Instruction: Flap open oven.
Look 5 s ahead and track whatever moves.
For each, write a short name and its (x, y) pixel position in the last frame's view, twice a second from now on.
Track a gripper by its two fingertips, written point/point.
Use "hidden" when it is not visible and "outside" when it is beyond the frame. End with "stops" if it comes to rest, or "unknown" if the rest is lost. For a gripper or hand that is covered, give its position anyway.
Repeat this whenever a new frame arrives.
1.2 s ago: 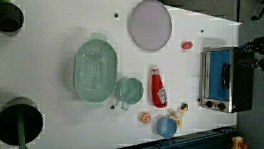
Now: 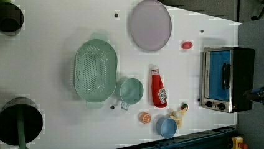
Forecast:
blue oven door with black handle: (219, 76) (219, 76) (219, 76) (219, 76) (219, 76) (219, 76) (219, 76) (217, 76) (210, 75) (202, 75) (198, 75)
robot gripper: (244, 96)/(246, 93) (246, 92)/(248, 90) (245, 89)/(247, 87) (239, 85)/(241, 84) (234, 82)/(236, 81) (229, 80)/(231, 79) (225, 79)/(227, 78) (222, 78)/(223, 77) (207, 78)/(209, 76) (195, 78)/(196, 76) (190, 76)/(192, 75)

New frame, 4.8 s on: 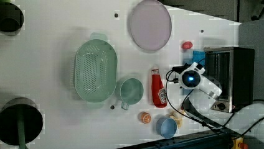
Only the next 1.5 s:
robot gripper: (189, 78)/(191, 77) (194, 73)/(195, 71) (206, 70)/(208, 70) (225, 73)/(227, 76)

